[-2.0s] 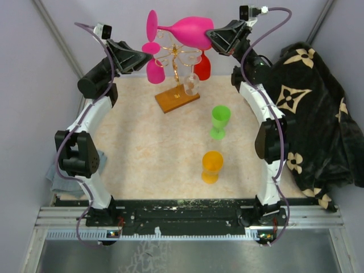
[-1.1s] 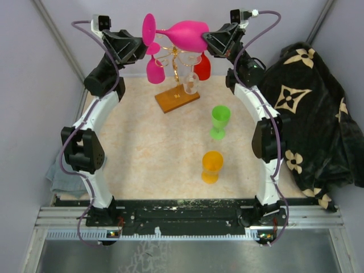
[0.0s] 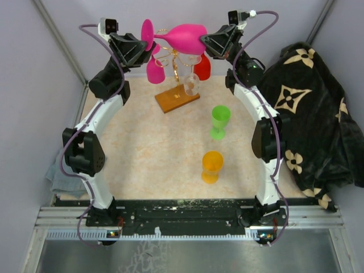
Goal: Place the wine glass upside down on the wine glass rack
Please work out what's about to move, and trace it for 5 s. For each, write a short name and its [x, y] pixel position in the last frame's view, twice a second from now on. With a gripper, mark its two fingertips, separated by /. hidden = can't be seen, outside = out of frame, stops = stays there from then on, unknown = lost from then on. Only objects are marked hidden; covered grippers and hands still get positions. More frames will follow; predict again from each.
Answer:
pink wine glass: [178, 38] [177, 39] [176, 40] [175, 39] [174, 37] [167, 29] [159, 23] [151, 16] [143, 16] [140, 24] [142, 28]
robot's left gripper: [154, 42]/[147, 41] [152, 42]/[149, 42] [153, 44]/[148, 44] [151, 44]/[148, 44] [151, 45]/[151, 45] [149, 45]/[149, 45] [139, 38]/[139, 38] [142, 24]/[142, 24] [132, 17]/[132, 17] [136, 25]/[136, 25] [137, 27]/[137, 27]
robot's right gripper: [199, 37]/[199, 37] [197, 38]/[197, 38] [197, 38]/[197, 38] [197, 37]/[197, 37] [197, 37]/[197, 37] [200, 38]/[196, 39] [216, 38]/[212, 39] [216, 47]/[213, 45] [211, 51]/[209, 50] stops

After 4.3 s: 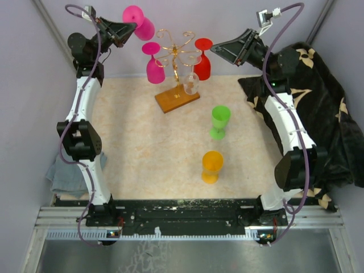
pink wine glass: [139, 23] [141, 27] [143, 31] [147, 35] [152, 39] [152, 39] [152, 39] [152, 39] [156, 40] [160, 41] [162, 41]
robot's left gripper: [136, 24]/[136, 24] [135, 25]/[135, 25] [142, 29]/[142, 29] [147, 31]/[147, 31] [154, 36]/[154, 36] [155, 35]/[155, 35] [154, 35]/[154, 35] [154, 33]/[154, 33] [160, 36]/[160, 36] [162, 37]/[162, 37] [164, 36]/[164, 36]
robot's right gripper: [211, 47]/[211, 46] [211, 47]/[212, 47] [210, 51]/[211, 51] [210, 53]/[211, 52] [210, 55]/[211, 54] [210, 55]/[211, 54] [210, 55]/[211, 55] [210, 55]/[211, 55] [210, 57]/[211, 57] stops

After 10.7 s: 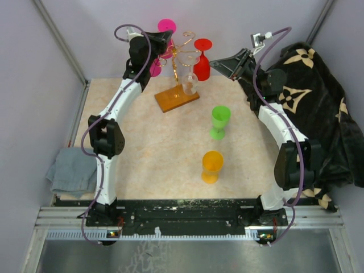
pink wine glass: [167, 39] [166, 38] [165, 38] [165, 38] [165, 39] [164, 41] stops

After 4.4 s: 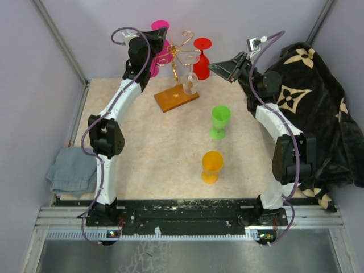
pink wine glass: [162, 43] [163, 43] [163, 43] [163, 40] [163, 38] [163, 38] [163, 38] [161, 38] [158, 39] [154, 37] [150, 34]

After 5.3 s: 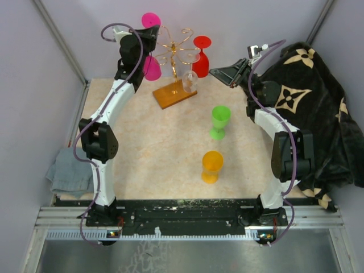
pink wine glass: [148, 33] [146, 34] [142, 35] [128, 37] [120, 41] [119, 44] [117, 46] [116, 48] stops
robot's left gripper: [159, 26]/[159, 26] [157, 29]/[157, 29] [150, 29]/[150, 29] [138, 31]/[138, 31] [129, 32]/[129, 32] [128, 38]/[128, 38] [125, 38]/[125, 38] [122, 41]/[122, 41] [123, 42]/[123, 42] stops
robot's right gripper: [211, 69]/[211, 70] [211, 69]/[211, 70] [211, 69]/[211, 70] [209, 70]/[209, 70] [199, 66]/[200, 67] [191, 73]/[193, 74] [181, 76]/[184, 76] [174, 67]/[178, 67] [179, 64]/[183, 63] [172, 55]/[177, 54] [171, 47]/[177, 45]

